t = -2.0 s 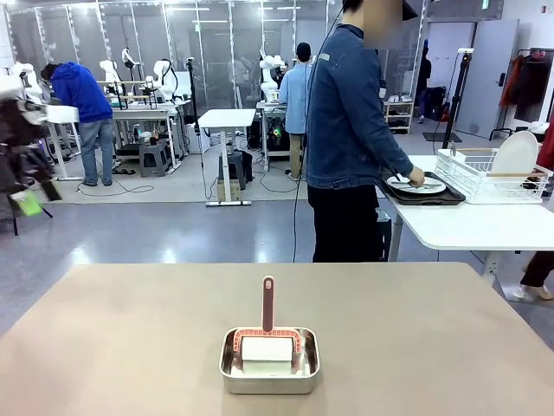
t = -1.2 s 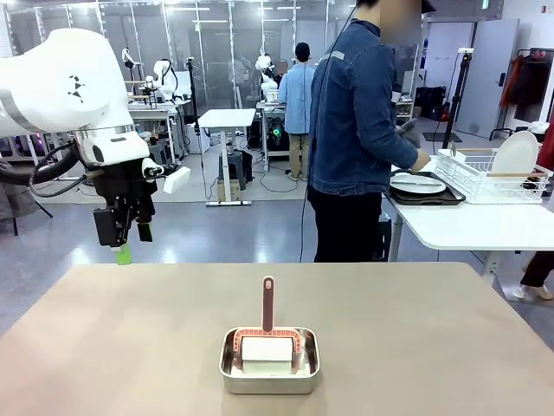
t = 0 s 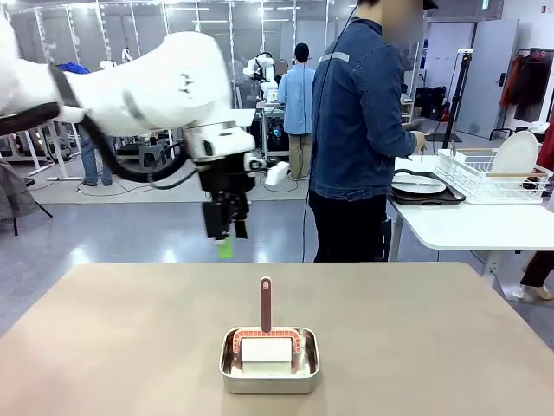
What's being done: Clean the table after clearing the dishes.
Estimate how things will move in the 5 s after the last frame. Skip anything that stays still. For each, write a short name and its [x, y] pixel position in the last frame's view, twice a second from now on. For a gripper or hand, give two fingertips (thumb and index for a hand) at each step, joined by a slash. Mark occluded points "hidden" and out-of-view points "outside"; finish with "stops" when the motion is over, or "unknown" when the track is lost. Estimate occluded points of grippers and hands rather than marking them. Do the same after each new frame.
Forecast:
pink lint roller: [267, 328] [267, 328] [267, 328] [267, 328] [267, 328] [267, 329] [266, 332] [266, 322] [220, 304] [186, 303] [182, 315]
metal fork: [422, 147] [422, 146] [449, 119] [461, 140] [460, 152] [458, 156] stops
metal knife: [416, 183] [416, 183] [416, 183] [416, 183] [416, 183] [416, 183] [416, 183] [413, 177] [415, 161] [418, 152] [416, 151]
dark grey cloth: [415, 133] [415, 137] hidden hidden hidden hidden hidden [410, 153] [415, 151] stops
hand on the right: [422, 136]/[425, 142] [413, 135]/[415, 141] [449, 117]/[453, 120] [464, 142]/[469, 144] [468, 151]/[473, 155] [425, 175]/[429, 179] [413, 185]/[416, 188] [420, 173]/[420, 178] [419, 151]/[420, 158] [414, 142]/[416, 148] [412, 141]/[413, 147]
robot's left gripper: [229, 257]/[246, 239] [266, 265]/[274, 249] [266, 281]/[268, 265] [266, 300]/[268, 285] [269, 313]/[271, 298] [266, 319]/[268, 312] [265, 319]/[266, 314] [265, 315]/[266, 311] [233, 267]/[232, 264] [166, 297]/[160, 299] [168, 298]/[162, 299]

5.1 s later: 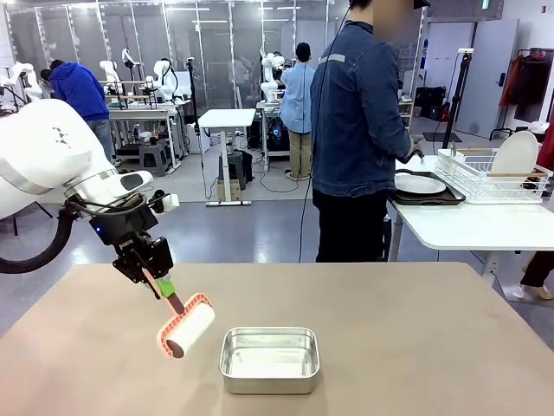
pink lint roller: [181, 317] [187, 305] [187, 312] [163, 315] [122, 313] [80, 308] [56, 294] [49, 263] [50, 254] [48, 257] [89, 223]
white plate: [416, 185] [416, 185] [416, 185] [416, 185] [416, 185] [416, 185] [417, 184] [414, 181] [413, 167] [427, 159] [425, 157]
metal knife: [415, 151] [419, 147] [417, 146] [439, 131] [455, 130] [455, 149] [454, 155] stops
dark grey cloth: [413, 148] [415, 140] [412, 142] hidden hidden hidden hidden hidden [428, 146] [419, 149] [431, 146]
hand on the right: [411, 140]/[413, 146] [417, 133]/[420, 139] [412, 134]/[416, 140] [440, 115]/[444, 121] [462, 117]/[466, 122] [467, 124]/[470, 132] [453, 145]/[453, 153] [425, 182]/[420, 191] [422, 165]/[419, 173] [427, 155]/[426, 164] [423, 152]/[422, 162]
robot's left gripper: [169, 296]/[163, 298] [178, 283]/[171, 286] [179, 297]/[173, 301] [161, 299]/[156, 304] [112, 298]/[107, 303] [65, 288]/[58, 292] [45, 284]/[36, 287] [37, 239]/[28, 241] [39, 234]/[30, 236] [39, 235]/[30, 237] [68, 211]/[60, 211]

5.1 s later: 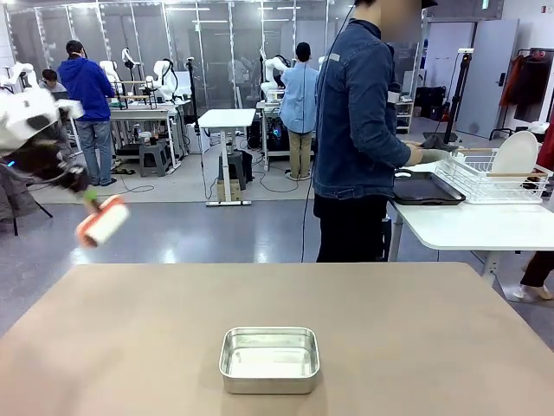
pink lint roller: [99, 215] [209, 225] [253, 269] [265, 291] [270, 299] [271, 326] [275, 330] stops
white plate: [424, 156] [438, 159] [428, 151] [459, 141] [499, 125] [504, 149] [502, 161] stops
dark grey cloth: [435, 145] [422, 150] [430, 144] [418, 153] [407, 153] hidden hidden hidden [394, 166] stops
hand on the right: [422, 152]/[420, 161] [431, 152]/[429, 162] [426, 148]/[424, 156] [459, 136]/[457, 146] [504, 112]/[505, 122] [519, 132]/[524, 136] [521, 142]/[527, 147] [474, 182]/[474, 190] [393, 214]/[387, 220] [371, 218]/[365, 225] [373, 217]/[366, 225]
hand on the left: [421, 143]/[429, 146] outside [417, 137]/[425, 140] outside outside outside outside outside [389, 157]/[393, 157] [383, 160]/[387, 160] outside
robot's left gripper: [90, 197]/[82, 196] [198, 204]/[195, 198] [253, 264]/[255, 255] [270, 289]/[272, 281] [270, 285]/[272, 276] [274, 312]/[275, 304] [278, 319]/[279, 312] [279, 315]/[280, 309] [276, 320]/[276, 314] [273, 324]/[274, 310] [270, 323]/[272, 305]

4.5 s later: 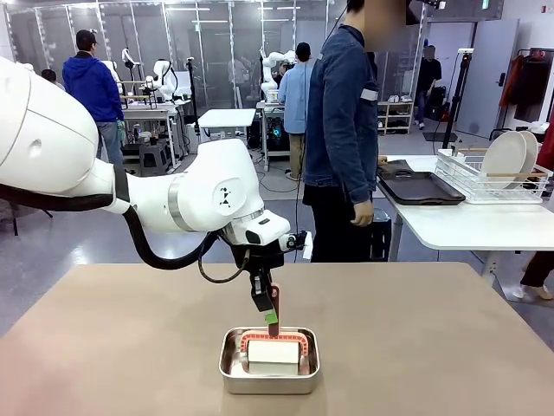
hand on the right: [371, 218]/[365, 225] [373, 217]/[366, 225] [377, 214]/[370, 221] [362, 217]/[355, 224] [339, 223]/[332, 231] [288, 232]/[283, 241] [241, 239]/[237, 249] [245, 238]/[241, 248] [244, 247]/[239, 256] [218, 255]/[214, 263] [211, 257]/[206, 265]
hand on the left: [383, 160]/[387, 160] outside outside outside outside [350, 213]/[353, 219] [338, 231]/[342, 238] [338, 252]/[343, 260] [346, 259]/[351, 266] [315, 258]/[321, 267] [308, 258]/[313, 267]
robot's left gripper: [273, 324]/[274, 310] [270, 323]/[272, 305] [268, 319]/[269, 295] [268, 321]/[270, 297] [268, 321]/[270, 297] [259, 288]/[254, 274] [146, 207]/[149, 231] [49, 208]/[62, 242] [36, 221]/[45, 254] [36, 222]/[45, 255] [12, 240]/[9, 271]

